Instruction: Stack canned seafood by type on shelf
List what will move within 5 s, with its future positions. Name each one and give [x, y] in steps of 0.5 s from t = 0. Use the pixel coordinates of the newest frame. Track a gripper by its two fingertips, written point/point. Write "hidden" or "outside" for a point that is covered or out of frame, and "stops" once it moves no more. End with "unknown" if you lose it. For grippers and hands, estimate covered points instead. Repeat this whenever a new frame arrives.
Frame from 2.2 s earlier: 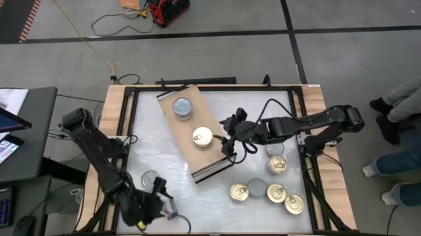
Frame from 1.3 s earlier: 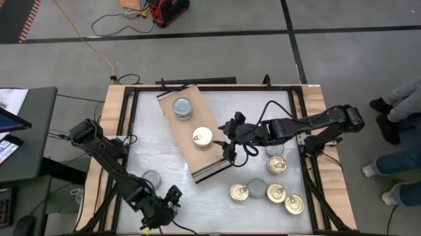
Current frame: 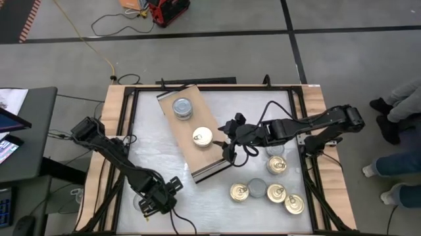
gold-lidded can with colorful label: hidden [169, 199] [186, 158] [201, 132] stops
robot's left gripper: [172, 196]/[164, 201] [173, 192]/[166, 200] [185, 152]/[183, 162] [199, 126]/[200, 133] [202, 126]/[204, 132] [201, 129]/[203, 134] [199, 127]/[202, 134] [197, 128]/[201, 137] [195, 129]/[198, 139] [195, 127]/[198, 139] [189, 126]/[189, 144]
robot's right gripper: [214, 143]/[219, 130] [216, 151]/[220, 137] [212, 150]/[214, 136] [215, 139]/[218, 126] [219, 141]/[221, 128] [214, 137]/[215, 125] [213, 136]/[214, 124] [214, 137]/[214, 124] [214, 137]/[215, 124] [214, 137]/[215, 125] [227, 144]/[228, 131]

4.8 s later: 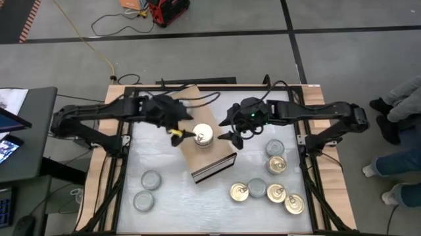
silver can: [275, 148] [275, 148] [275, 148] [275, 148] [275, 148] [275, 148] [270, 141] [267, 138] [266, 137] hidden hidden
robot's left gripper: [193, 121]/[195, 136] [185, 152]/[181, 171] [182, 163]/[179, 180] [179, 164]/[175, 178] [172, 154]/[170, 168] [170, 152]/[168, 165] [169, 152]/[167, 165] [169, 150]/[167, 164] [169, 150]/[167, 163] [168, 149]/[166, 163] [165, 138]/[166, 152]
robot's right gripper: [219, 138]/[219, 126] [241, 157]/[243, 144] [257, 154]/[264, 145] [266, 144]/[273, 137] [272, 140]/[274, 135] [274, 141]/[274, 138] [271, 134]/[271, 134] [267, 122]/[268, 121] [262, 133]/[264, 125] [267, 141]/[268, 127] [268, 140]/[269, 131]

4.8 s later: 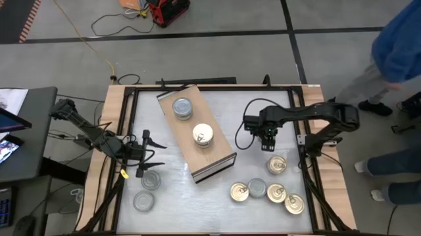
silver can: hidden hidden [215, 96] [200, 96] [189, 96] [187, 100] [185, 105] [184, 107] [181, 106] [177, 105] [179, 103]
robot's left gripper: [167, 149]/[165, 163] [162, 129]/[165, 143] [162, 117]/[164, 130] [163, 109]/[167, 122] [163, 109]/[167, 122] [168, 99]/[175, 111] [179, 100]/[184, 112] [180, 104]/[182, 110] [176, 105]/[178, 111] [173, 103]/[175, 109] [176, 100]/[177, 106]
robot's right gripper: [269, 142]/[271, 130] [268, 134]/[269, 127] [233, 103]/[235, 95] [199, 102]/[199, 95] [194, 99]/[193, 91] [190, 105]/[188, 98] [188, 110]/[186, 102] [186, 112]/[185, 102] [203, 112]/[204, 94] [230, 112]/[234, 97] [229, 124]/[233, 109]

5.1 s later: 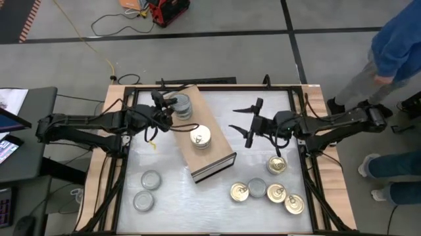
robot's left gripper: [177, 100]/[177, 105] [177, 100]/[177, 107] [178, 103]/[178, 112] [178, 106]/[177, 116] [179, 104]/[178, 114] [168, 145]/[164, 156] [149, 170]/[148, 181] [153, 164]/[154, 173] [152, 166]/[153, 172] [152, 166]/[152, 167] [152, 164]/[152, 164]
robot's right gripper: [229, 125]/[233, 110] [229, 130]/[233, 116] [230, 131]/[233, 116] [230, 131]/[233, 116] [230, 132]/[233, 117] [231, 130]/[234, 116] [231, 127]/[235, 113] [231, 138]/[233, 123] stops

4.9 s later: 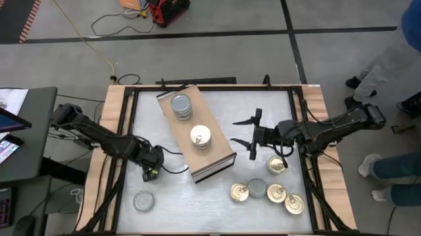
silver can: [153, 174] [153, 170] [153, 169] [153, 169] [153, 169] [154, 170] [154, 169] [154, 166] [152, 164] [154, 159] [156, 160]
robot's left gripper: [152, 164]/[152, 164] [153, 161]/[153, 161] [148, 156]/[148, 156] [149, 150]/[149, 151] [151, 155]/[153, 160] [153, 158]/[154, 161] [152, 160]/[152, 160] [145, 158]/[145, 158] [144, 157]/[144, 157] [144, 151]/[144, 151] [154, 154]/[155, 154]

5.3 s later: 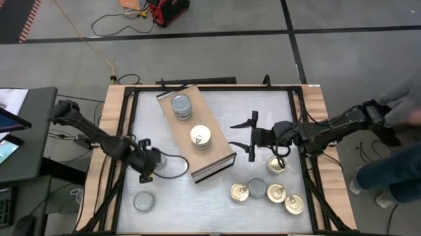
silver can: [157, 160] [157, 165] [157, 169] [156, 171] [155, 170] hidden hidden hidden [159, 157] [170, 117] [176, 94]
robot's left gripper: [156, 161]/[156, 164] [155, 165]/[155, 170] [154, 170]/[154, 170] [154, 173]/[154, 173] [157, 178]/[157, 180] [161, 158]/[161, 171] [158, 159]/[157, 172] [152, 165]/[152, 170] [156, 160]/[156, 166] [165, 117]/[168, 122] [172, 94]/[176, 96]

